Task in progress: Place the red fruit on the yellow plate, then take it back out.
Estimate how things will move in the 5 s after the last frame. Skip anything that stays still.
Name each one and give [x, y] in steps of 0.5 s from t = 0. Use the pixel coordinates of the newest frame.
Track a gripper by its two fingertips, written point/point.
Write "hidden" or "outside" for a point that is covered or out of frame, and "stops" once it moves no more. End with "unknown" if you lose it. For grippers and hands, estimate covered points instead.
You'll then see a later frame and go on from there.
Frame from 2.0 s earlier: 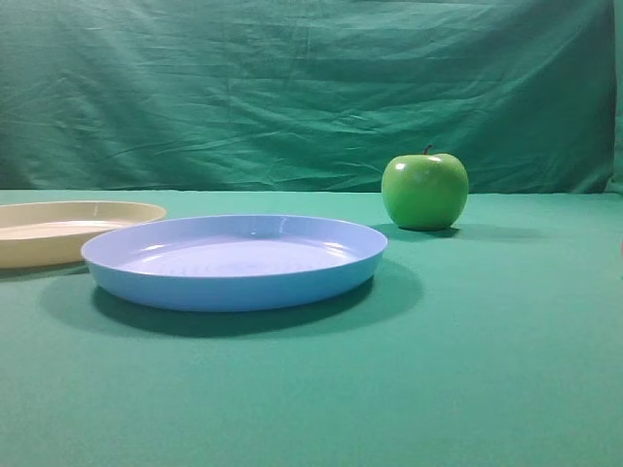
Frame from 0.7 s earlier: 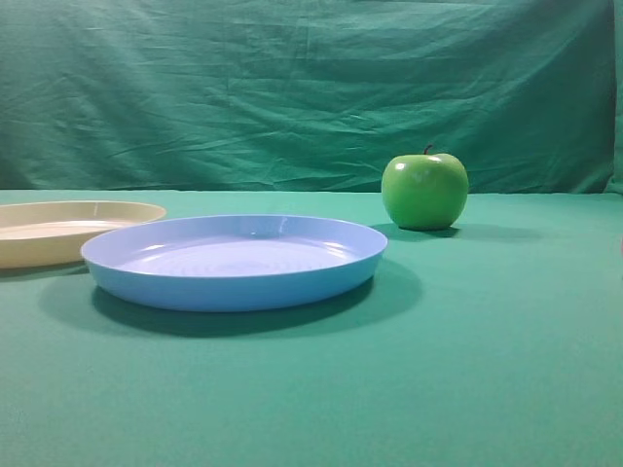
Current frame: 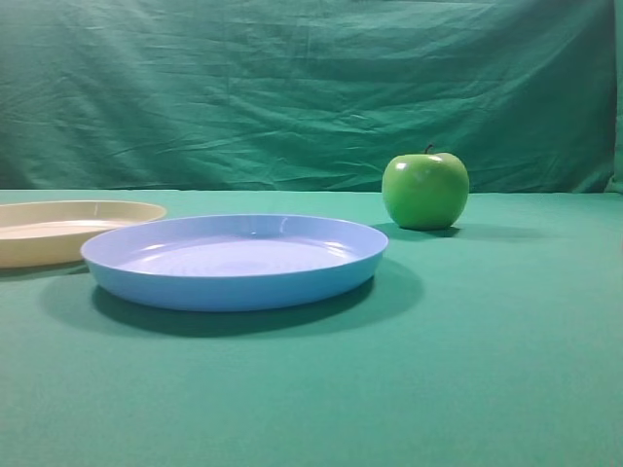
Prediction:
red fruit: hidden hidden hidden hidden hidden hidden hidden [433, 12] [244, 43] [77, 133] [36, 185]
black robot gripper: outside outside outside outside outside [606, 223]/[620, 215] [512, 139]/[551, 123] [418, 54]/[481, 30] [209, 60]/[275, 36] [36, 145]/[112, 120] [0, 185]/[86, 171]

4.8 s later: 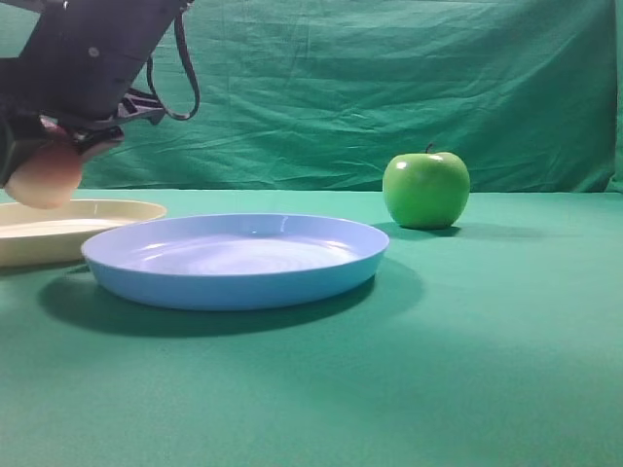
red fruit: [43, 171] [25, 207] stops
black robot gripper: [0, 185]/[82, 158] [0, 185]/[91, 192] [137, 54]/[161, 60] outside outside outside outside outside outside outside outside

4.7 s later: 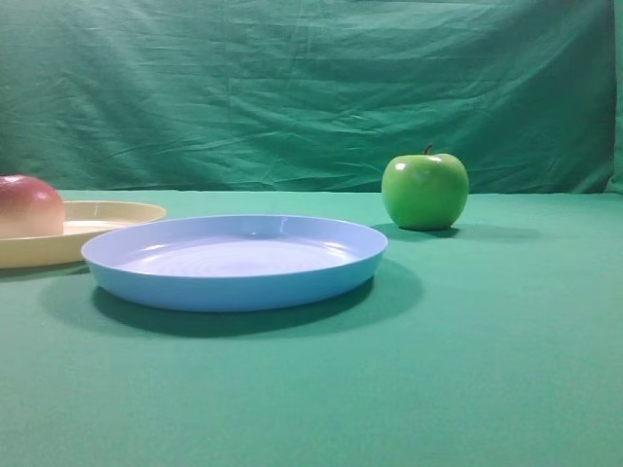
black robot gripper: outside outside outside outside outside outside outside outside [19, 0]/[99, 9] [7, 84]/[71, 96] [0, 160]/[63, 170]

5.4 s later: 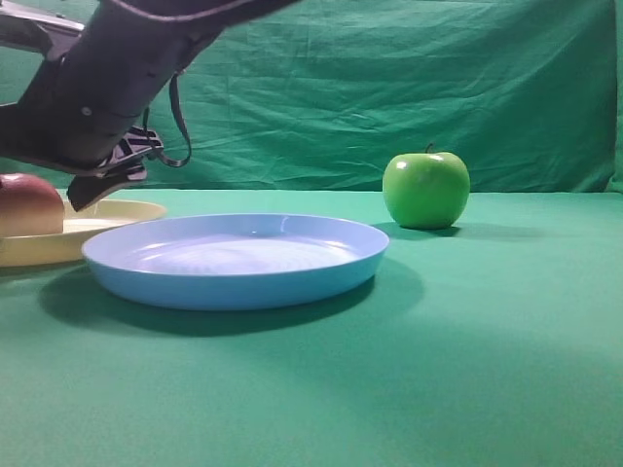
red fruit: [24, 208] [30, 203] [73, 99] hidden [556, 23] [615, 158] [621, 199] [621, 224] [621, 247] stops
black robot gripper: [0, 202]/[75, 207] [2, 211]/[64, 192] [48, 101]/[113, 90] outside [526, 14]/[599, 0] [607, 158]/[620, 153] outside outside outside outside outside

